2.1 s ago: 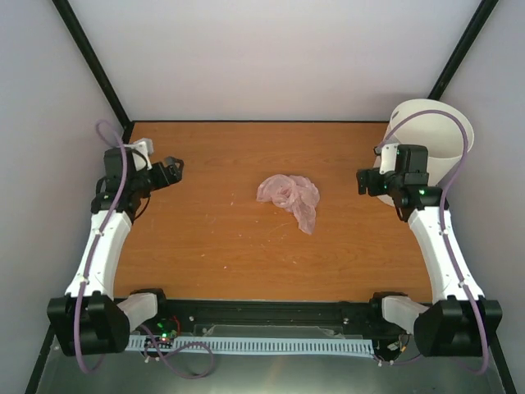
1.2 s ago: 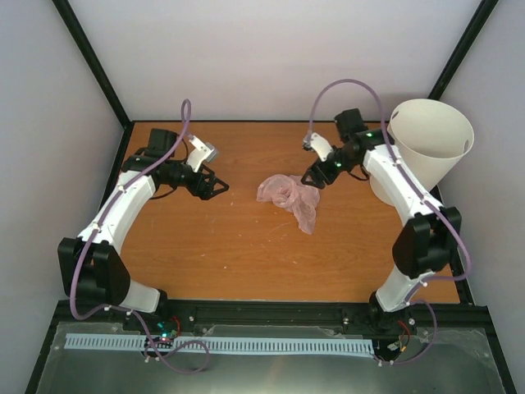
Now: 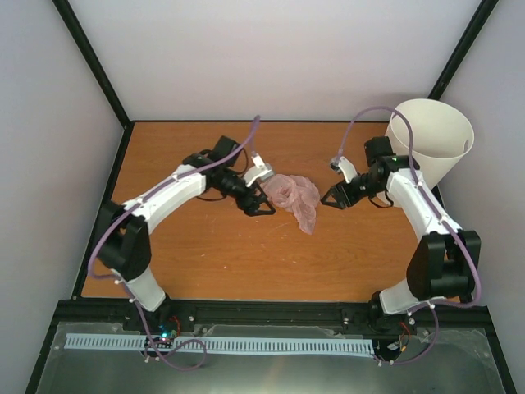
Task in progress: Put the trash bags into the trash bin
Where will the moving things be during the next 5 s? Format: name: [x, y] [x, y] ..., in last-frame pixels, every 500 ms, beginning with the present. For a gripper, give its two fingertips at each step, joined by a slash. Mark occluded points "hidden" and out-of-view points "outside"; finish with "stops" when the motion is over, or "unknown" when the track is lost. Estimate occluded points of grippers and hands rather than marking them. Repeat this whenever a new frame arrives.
pink plastic trash bag: [292, 197] [293, 196] [297, 194] [274, 211] [272, 211] [259, 197] [265, 189] [272, 202] [271, 196] [273, 206] [268, 217]
robot's left gripper: [267, 200]/[274, 213] [298, 190]/[308, 198] [292, 181]/[292, 181] [271, 204]/[271, 204] [267, 211]/[267, 211] [255, 197]/[255, 197] [221, 111]/[221, 111] [229, 205]/[229, 205] [231, 205]/[231, 205] [228, 212]/[228, 212] [222, 208]/[228, 214]
robot's right gripper: [322, 202]/[332, 195] [329, 217]/[340, 209] [325, 215]/[336, 208] [305, 209]/[317, 201] [295, 244]/[306, 233] [298, 206]/[299, 206] [330, 109]/[331, 109] [321, 200]/[321, 199] [317, 196]/[329, 186] [302, 225]/[319, 217] [289, 236]/[304, 224]

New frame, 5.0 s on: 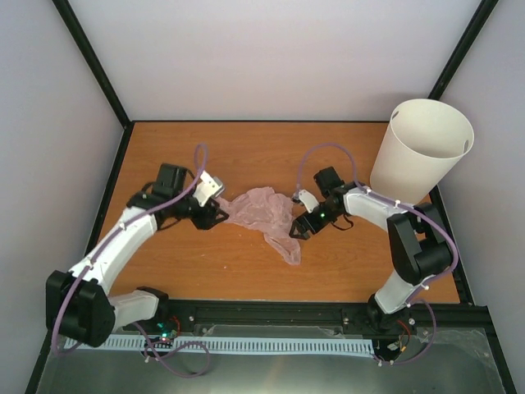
pink plastic trash bag: [267, 218] [264, 219] [264, 219] [264, 219] [274, 206] [280, 207] [273, 209] [267, 180] [260, 121] [266, 144] [267, 90]
robot's left gripper: [219, 205]/[227, 215] [198, 203]/[201, 236] [215, 222]/[201, 244] [223, 232]/[220, 236] [243, 172]/[243, 172] [236, 188]/[236, 188] [228, 195]/[228, 195] [219, 198]/[219, 198] [188, 52]/[188, 52] [207, 162]/[207, 162] [206, 104]/[206, 104]
robot's right gripper: [290, 235]/[306, 223] [299, 232]/[308, 213] [303, 245]/[312, 227] [303, 251]/[313, 233] [300, 219]/[316, 209] [301, 228]/[318, 222] [300, 240]/[318, 231] [307, 228]/[307, 227] [326, 53]/[326, 52] [309, 179]/[309, 178] [312, 86]/[313, 86]

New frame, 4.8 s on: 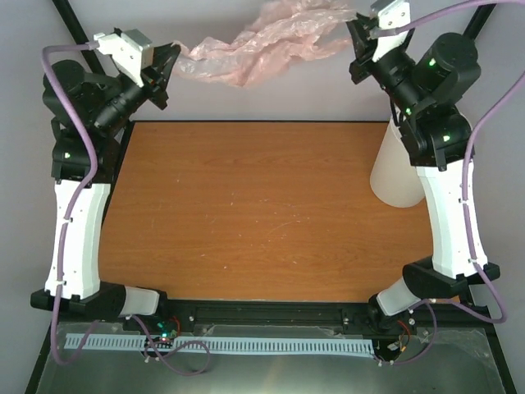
pink plastic trash bag: [271, 45] [258, 190] [280, 37] [253, 155] [252, 108] [258, 142] [263, 175] [258, 198] [260, 203] [268, 137] [274, 96]
robot's left gripper: [180, 47]/[180, 47] [216, 175]/[216, 175] [208, 97]/[208, 97] [198, 73]/[198, 73] [221, 193]/[221, 193] [207, 38]/[207, 38] [220, 199]/[220, 199] [206, 32]/[206, 32] [214, 211]/[214, 211] [217, 54]/[217, 54] [217, 145]/[217, 145]
robot's right gripper: [344, 18]/[345, 18] [306, 186]/[306, 185] [321, 76]/[322, 76] [315, 82]/[315, 81] [304, 194]/[304, 193] [337, 0]/outside [311, 216]/[311, 215] [326, 15]/[327, 14] [314, 220]/[314, 219] [315, 52]/[316, 51] [322, 143]/[323, 143]

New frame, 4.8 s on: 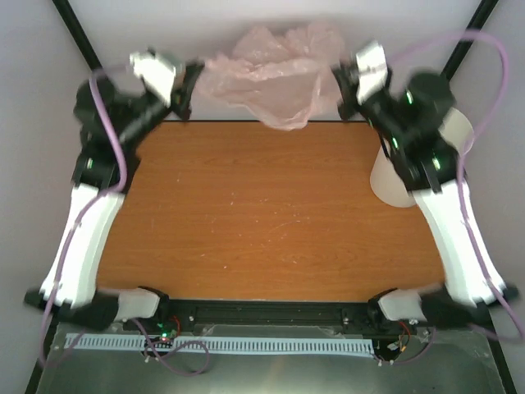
pink plastic trash bag: [276, 73] [267, 145] [261, 205] [264, 204] [256, 189] [249, 118] [251, 141] [259, 183] [258, 183] [253, 187] [252, 186]
robot's left gripper: [206, 65]/[206, 65] [216, 193]/[216, 193] [220, 177]/[220, 177] [215, 175]/[215, 175] [206, 154]/[206, 154] [164, 51]/[164, 51] [204, 193]/[204, 193] [206, 178]/[206, 178] [196, 164]/[196, 164] stops
robot's right gripper: [332, 64]/[333, 63] [312, 204]/[312, 203] [302, 189]/[317, 172] [309, 227]/[324, 214] [309, 170]/[310, 170] [338, 61]/[339, 61] [313, 207]/[313, 207] [301, 183]/[318, 162] [339, 135]/[364, 123] [384, 120]/[408, 117] [384, 133]/[399, 130]

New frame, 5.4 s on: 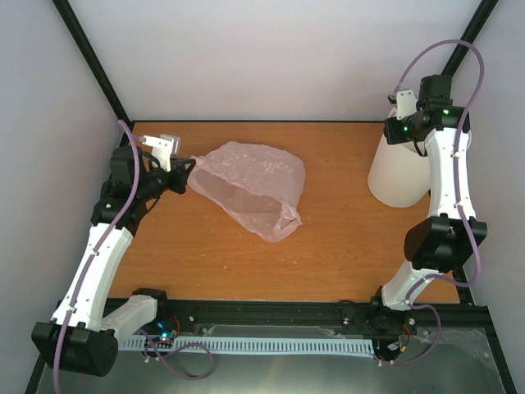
pink plastic trash bag: [251, 185] [247, 184] [237, 185] [228, 187] [225, 187] [221, 185] [218, 174] [214, 116] [248, 47] [308, 42] [349, 88]
white trash bin: [418, 151] [390, 150] [342, 150] [336, 152] stops
robot's left gripper: [194, 161]/[194, 161] [183, 158]/[183, 158] [168, 152]/[168, 152] [163, 153]/[163, 153] [161, 153]/[161, 153] [162, 153]/[162, 153] [162, 154]/[162, 154] [142, 74]/[142, 74] [143, 9]/[143, 9] [224, 28]/[224, 28] [258, 39]/[258, 39]
robot's right gripper: [385, 133]/[390, 132] [369, 134]/[369, 134] [317, 144]/[318, 143] [297, 161]/[308, 144] [265, 222]/[270, 202] [266, 219]/[274, 206] [270, 176]/[270, 175] [285, 66]/[286, 65] outside [412, 0]/outside outside

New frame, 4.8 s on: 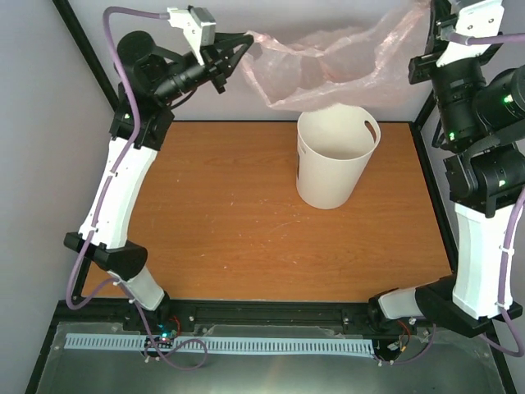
pink plastic trash bag: [345, 66] [354, 113] [346, 102] [344, 98] [333, 94] [334, 101] [339, 102] [338, 102] [336, 101] [322, 98] [320, 97]
robot's left gripper: [252, 38]/[252, 38] [260, 38]/[260, 38] [272, 42]/[272, 42] [269, 34]/[269, 34] [262, 27]/[262, 27] [266, 46]/[266, 46] [259, 53]/[259, 53] [256, 50]/[256, 50] [254, 43]/[254, 43] [252, 35]/[252, 35] [254, 33]/[254, 33]
robot's right gripper: outside [422, 5]/[423, 5] outside outside outside [358, 30]/[378, 22] [435, 54]/[472, 51] [438, 130]/[456, 132] [405, 136]/[413, 136] [363, 127]/[369, 126] [353, 131]/[360, 130]

